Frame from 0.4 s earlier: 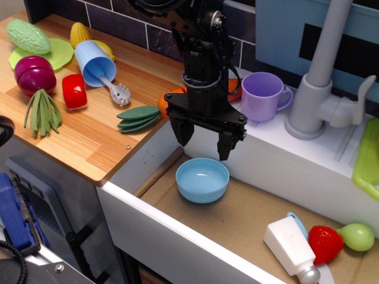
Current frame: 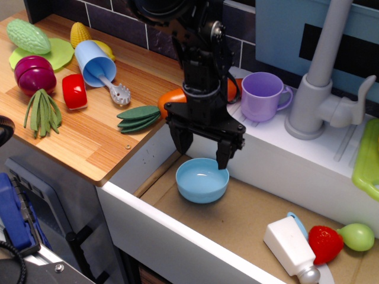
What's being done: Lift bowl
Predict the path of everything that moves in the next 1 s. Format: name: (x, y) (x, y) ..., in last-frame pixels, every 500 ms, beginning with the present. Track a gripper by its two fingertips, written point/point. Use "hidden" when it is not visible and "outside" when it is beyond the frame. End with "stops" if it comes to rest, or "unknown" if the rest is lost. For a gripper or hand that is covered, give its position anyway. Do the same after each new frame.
black robot gripper: (183, 154)/(221, 169) (196, 167)/(230, 184) (205, 174)/(237, 190)

